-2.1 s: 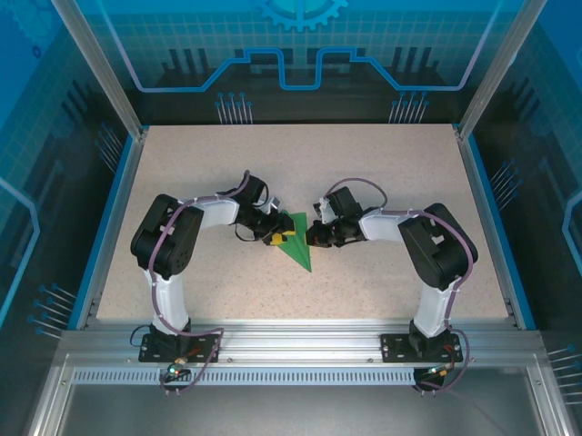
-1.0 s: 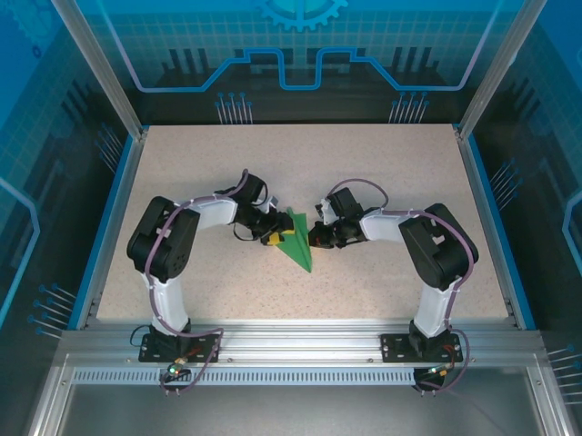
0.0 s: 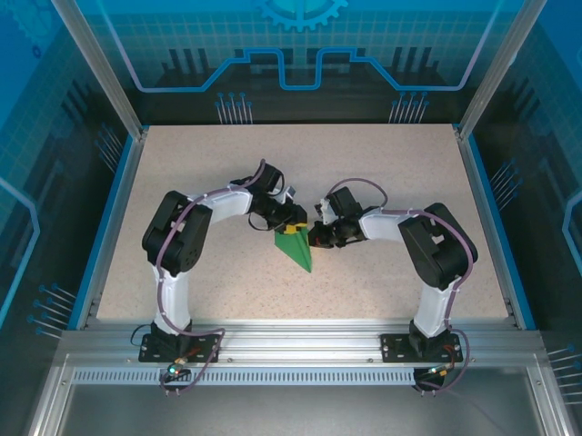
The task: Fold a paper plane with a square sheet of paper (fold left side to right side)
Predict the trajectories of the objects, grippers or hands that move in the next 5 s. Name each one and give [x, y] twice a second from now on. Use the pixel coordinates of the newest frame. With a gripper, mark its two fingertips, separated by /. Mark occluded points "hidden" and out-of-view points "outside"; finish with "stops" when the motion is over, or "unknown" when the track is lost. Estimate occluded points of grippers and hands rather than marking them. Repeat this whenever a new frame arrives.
robot's left gripper: [300, 230]/[307, 226] [296, 234]/[302, 231] [293, 237]/[296, 236] stops
robot's right gripper: [309, 243]/[309, 243] [309, 243]/[309, 243] [309, 243]/[309, 243] [308, 237]/[315, 238] [301, 249]/[305, 250] [304, 259]/[308, 259] [306, 262]/[310, 263] [308, 267]/[310, 267] [305, 261]/[308, 261] [302, 264]/[304, 264] [304, 266]/[306, 266]

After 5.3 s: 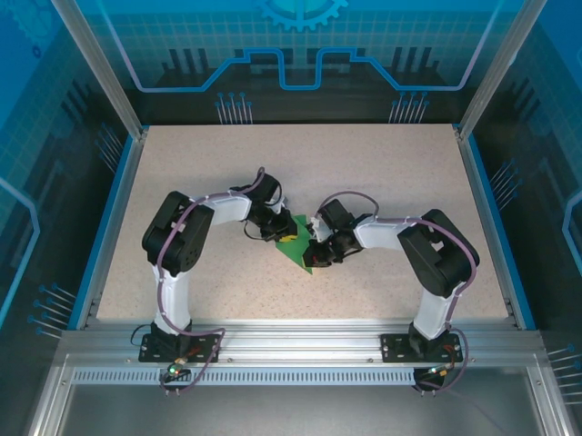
robot's left gripper: [293, 239]/[296, 237] [297, 233]/[300, 232] [303, 241]/[305, 240] [300, 240]/[302, 239] [298, 240]/[300, 239] [288, 230]/[290, 229] [280, 214]/[282, 213] [269, 209]/[271, 208] [296, 228]/[298, 227] stops

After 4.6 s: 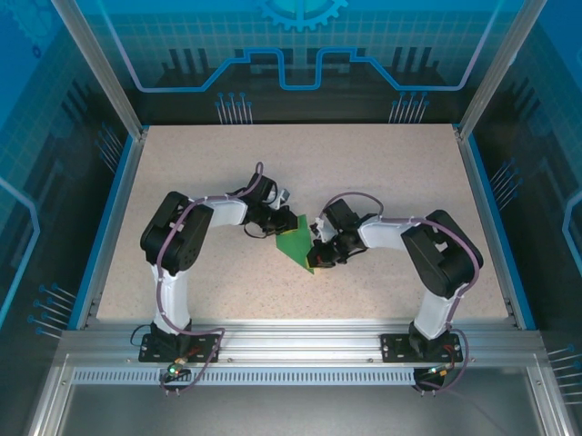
robot's left gripper: [294, 229]/[297, 228] [295, 229]/[297, 228] [295, 229]/[297, 228] [295, 229]/[297, 228] [295, 229]/[297, 228] [294, 229]/[297, 228] [294, 229]/[297, 228] [295, 229]/[297, 228] [292, 215]/[300, 212] [277, 230]/[286, 225] [289, 230]/[296, 225]
robot's right gripper: [309, 267]/[309, 267] [304, 248]/[304, 248] [300, 248]/[300, 248] [301, 256]/[301, 256] [308, 262]/[308, 262] [310, 266]/[310, 266] [312, 270]/[312, 270] [317, 275]/[317, 275] [323, 254]/[332, 254] [321, 231]/[337, 235] [321, 228]/[336, 232]

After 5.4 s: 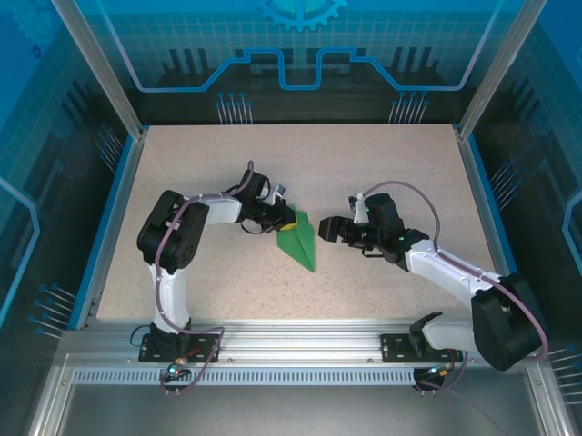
green folded paper: [296, 236] [292, 199] [293, 196] [293, 200] [300, 198] [317, 201] [318, 221] [316, 230] stops
robot's left gripper: [296, 224]/[297, 223] [287, 183]/[287, 183] [287, 179]/[288, 178] [288, 185]/[289, 185] [282, 192]/[289, 185] [226, 183]/[248, 177] [213, 190]/[239, 183] [225, 202]/[249, 191] [270, 232]/[288, 218] [295, 224]/[309, 214] [307, 216]/[308, 215]
robot's right gripper: [320, 228]/[340, 233] [312, 233]/[328, 237] [294, 228]/[303, 232] [304, 210]/[307, 211] [309, 210]/[310, 211] [325, 210]/[326, 209] [315, 233]/[317, 230] [305, 257]/[318, 242] [329, 244]/[354, 235] [331, 238]/[359, 235] [336, 235]/[365, 235]

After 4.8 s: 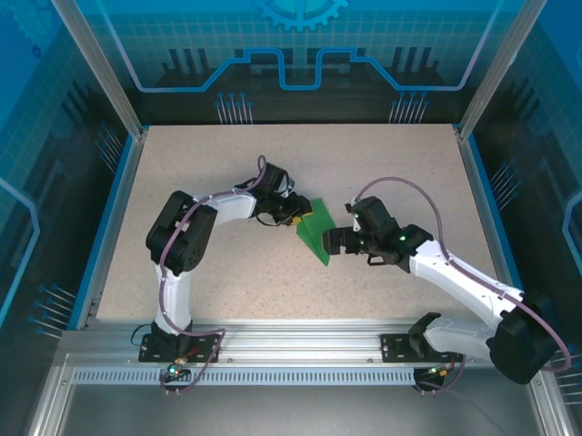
green folded paper: [316, 230] [306, 235] [306, 241] [306, 242] [306, 244] [307, 245] [306, 245] [298, 243] stops
robot's left gripper: [304, 218]/[311, 213] [297, 219]/[298, 218] [299, 224]/[299, 224] [300, 224]/[300, 224] [300, 227]/[300, 227] [300, 228]/[301, 228] [285, 215]/[298, 214] [286, 235]/[303, 242] [289, 255]/[307, 267] [286, 255]/[302, 267] [287, 258]/[297, 266]
robot's right gripper: [329, 239]/[360, 236] [337, 222]/[362, 225] [320, 223]/[332, 224] [316, 228]/[322, 229] [316, 230]/[319, 231] [320, 229]/[320, 229] [321, 229]/[321, 229] [309, 225]/[309, 225] [306, 226]/[306, 226] stops

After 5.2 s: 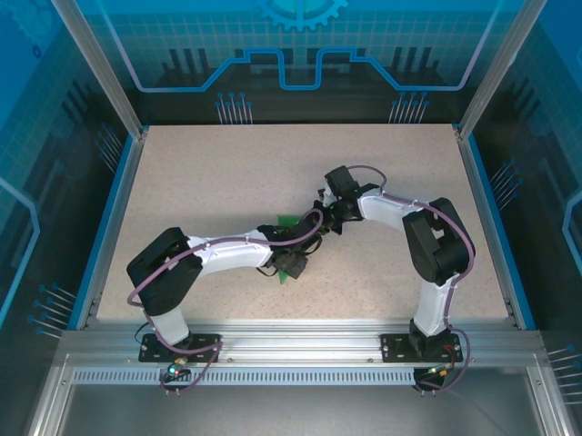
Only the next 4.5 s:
green folded paper: [294, 243] [294, 242] [294, 239] [293, 233] [290, 233] [287, 232] stops
robot's left gripper: [288, 259]/[296, 265] [291, 262]/[293, 263] [290, 253]/[291, 254] [297, 250]/[299, 250] [295, 250]/[296, 250] [292, 248]/[293, 247] [289, 247]/[289, 247] stops
robot's right gripper: [306, 230]/[306, 230] [306, 228]/[306, 228] [326, 206]/[341, 212] [329, 233]/[344, 237] [317, 238]/[331, 242] [309, 237]/[320, 240] [298, 229]/[307, 233] [290, 225]/[298, 229] [287, 223]/[294, 226] [286, 223]/[293, 227]

